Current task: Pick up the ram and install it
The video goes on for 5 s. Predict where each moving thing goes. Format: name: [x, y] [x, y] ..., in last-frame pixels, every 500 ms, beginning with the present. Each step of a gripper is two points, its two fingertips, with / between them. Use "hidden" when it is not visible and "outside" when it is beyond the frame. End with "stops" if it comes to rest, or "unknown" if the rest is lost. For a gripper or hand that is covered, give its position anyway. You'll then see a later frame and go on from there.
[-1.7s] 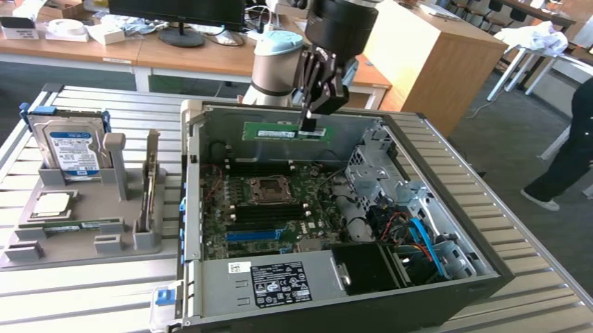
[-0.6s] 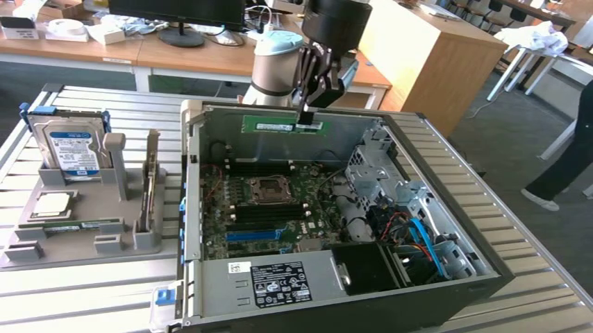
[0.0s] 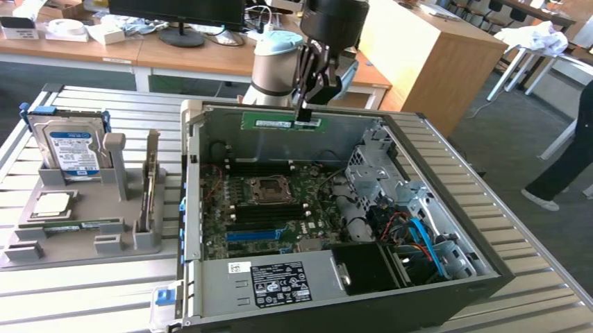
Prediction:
green RAM stick: [284, 122] [284, 121] [283, 121] [283, 122] [282, 126] [281, 129] [280, 133] [280, 137] [279, 140] [278, 143] [277, 146]
black robot gripper: [303, 121]/[302, 117] [302, 120]/[301, 116] [302, 120]/[301, 116] [302, 120]/[300, 117] [301, 124]/[299, 120] [300, 128]/[298, 124] [299, 131]/[297, 128] [298, 135]/[296, 131] [297, 138]/[296, 134] [296, 140]/[295, 137] [295, 143]/[294, 139]

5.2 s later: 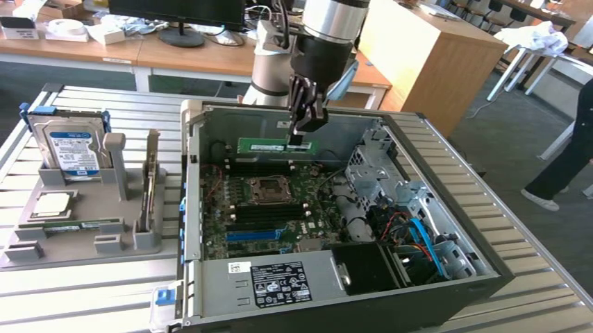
green RAM stick: [277, 147] [277, 149] [276, 151] [275, 154] [275, 155] [275, 157] [274, 160] [274, 162] [275, 162] [277, 162] [280, 162]
black robot gripper: [295, 144]/[294, 141] [294, 147]/[293, 143] [294, 149]/[293, 146] [293, 151]/[292, 147] [293, 154]/[292, 150] [292, 156]/[291, 152] [292, 157]/[291, 154] [291, 159]/[290, 155] [291, 160]/[290, 156] [293, 160]/[292, 156] [296, 160]/[296, 156]

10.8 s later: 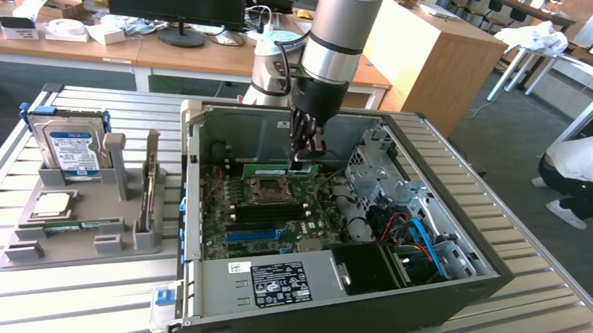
green RAM stick: [281, 172] [280, 173] [280, 174] [280, 176] [279, 177] [279, 178] [279, 179] [278, 181] stops
black robot gripper: [296, 169]/[296, 166] [296, 170]/[295, 167] [296, 172]/[295, 168] [296, 174]/[295, 170] [295, 175]/[294, 171] [295, 176]/[294, 172] [294, 177]/[293, 174] [293, 179]/[292, 175] stops

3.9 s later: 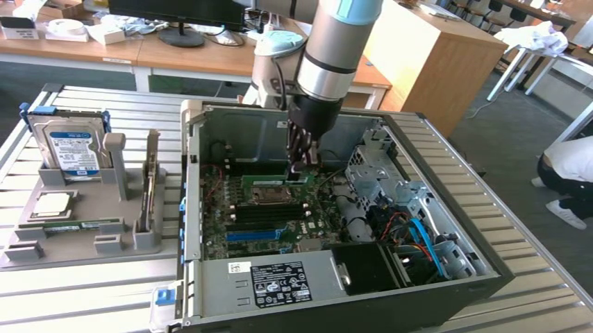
green RAM stick: [278, 182] [278, 183] [277, 184] [277, 185] [277, 186] [277, 187] [277, 189] [276, 190] [276, 191] stops
black robot gripper: [293, 180]/[292, 177] [293, 181]/[292, 178] [292, 182]/[291, 179] [292, 183]/[291, 180] [292, 185]/[291, 181] [292, 186]/[291, 182] [291, 187]/[290, 183] [291, 188]/[290, 184] [291, 189]/[290, 185] stops

